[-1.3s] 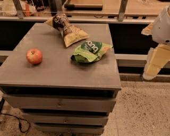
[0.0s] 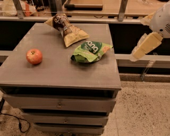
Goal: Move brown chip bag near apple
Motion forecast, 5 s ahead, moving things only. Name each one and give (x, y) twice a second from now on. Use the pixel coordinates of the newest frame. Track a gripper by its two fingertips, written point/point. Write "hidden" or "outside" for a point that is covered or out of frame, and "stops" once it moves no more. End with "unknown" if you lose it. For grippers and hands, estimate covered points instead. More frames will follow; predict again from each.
robot gripper: (133, 59)/(141, 21) (118, 47)/(134, 20) (110, 36)/(125, 20) (102, 36)/(117, 22) (94, 37)/(109, 24) (81, 39)/(94, 26) (68, 40)/(79, 28) (61, 38)/(72, 26) (56, 36)/(68, 24) (56, 35)/(67, 23) (58, 33)/(67, 24)

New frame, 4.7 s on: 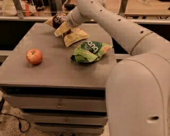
brown chip bag: (67, 30) (67, 29) (67, 28) (65, 27) (63, 31) (61, 39) (59, 46) (58, 49) (57, 52) stops
green chip bag: (90, 52) (90, 52) (90, 52) (90, 52) (92, 54) (93, 57) (95, 60) (96, 61) (97, 62) stops
robot gripper: (56, 35)/(67, 23) (59, 33)/(67, 25) (61, 32)/(67, 27) (63, 28)/(67, 25) (62, 32)/(67, 29) (60, 40)/(65, 36) (58, 48)/(63, 43) (57, 51)/(62, 46) (56, 53)/(61, 49) (55, 54)/(62, 48) (53, 53)/(63, 43)

